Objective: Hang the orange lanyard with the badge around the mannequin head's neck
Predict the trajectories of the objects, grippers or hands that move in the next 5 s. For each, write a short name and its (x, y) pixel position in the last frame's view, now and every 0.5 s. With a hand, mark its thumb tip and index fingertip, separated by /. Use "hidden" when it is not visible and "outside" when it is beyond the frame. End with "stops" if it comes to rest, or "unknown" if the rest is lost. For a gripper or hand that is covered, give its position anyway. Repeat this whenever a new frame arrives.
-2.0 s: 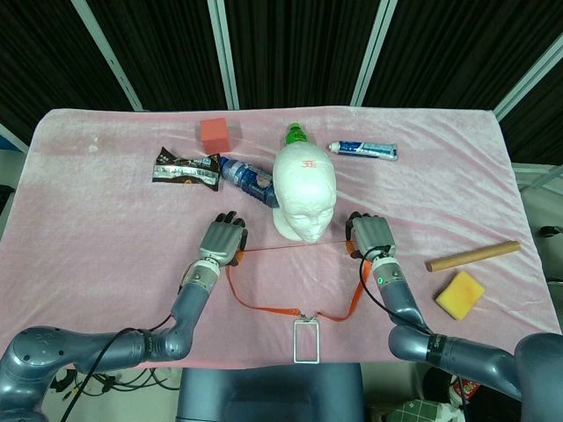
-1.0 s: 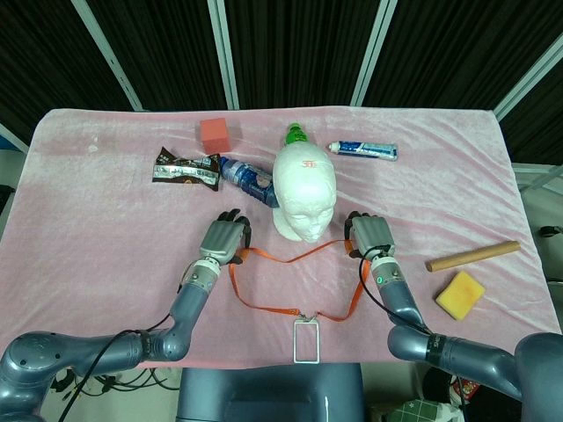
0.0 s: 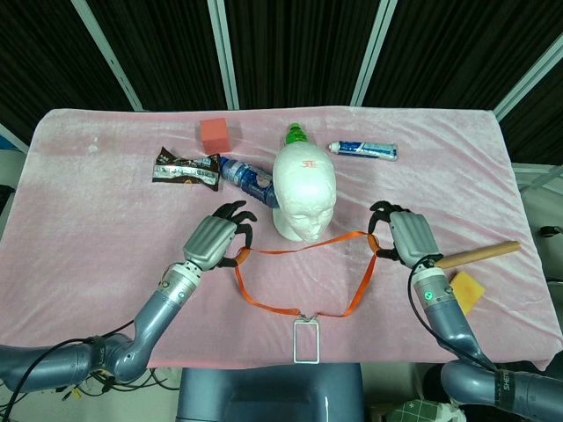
orange lanyard with badge holder: (304, 293) (313, 269) (313, 234) (306, 203) (300, 186) (297, 182) (294, 187) (296, 198) (304, 211) stops
left robot hand: (249, 249)/(248, 246) (256, 224)/(255, 220) (258, 193)/(257, 189) (249, 162)/(247, 158) (239, 144)/(237, 140) (235, 142)/(234, 139) (244, 158)/(239, 130) (251, 168)/(244, 115) (230, 166)/(221, 114) (160, 215)/(153, 164) (83, 286)/(76, 236)
right robot hand: (369, 235)/(370, 231) (374, 208)/(374, 205) (370, 174)/(371, 170) (365, 141)/(365, 137) (359, 121)/(360, 117) (354, 112)/(356, 108) (349, 116)/(356, 92) (355, 126)/(370, 79) (408, 133)/(430, 89) (449, 198)/(452, 165) (425, 262)/(411, 251)

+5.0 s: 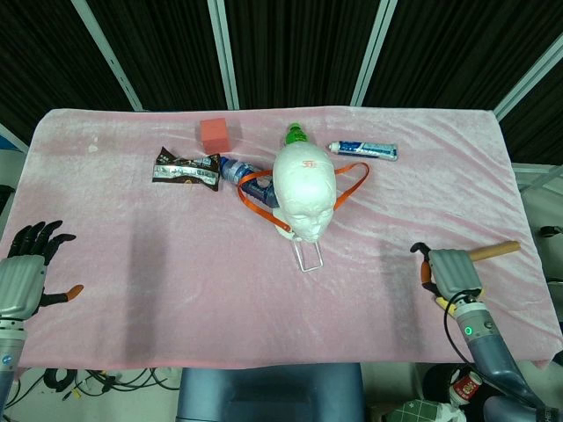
orange lanyard with badge holder: (304, 211) (304, 211) (304, 211) (304, 211) (304, 212) (304, 212) (304, 213) (304, 213) (304, 216) (304, 224) (305, 227)
left robot hand: (83, 286)/(76, 236) (88, 300)/(79, 252) (84, 296)/(71, 250) (81, 295)/(68, 249) (80, 294)/(66, 248) (80, 294)/(65, 247) stops
right robot hand: (425, 262)/(411, 251) (368, 274)/(353, 257) (333, 274)/(317, 258) (317, 273)/(303, 258) (312, 275)/(300, 263) (312, 274)/(301, 264) (318, 271)/(306, 261) (326, 267)/(314, 257) (322, 272)/(313, 271) (326, 277)/(322, 286) (340, 285)/(333, 286)

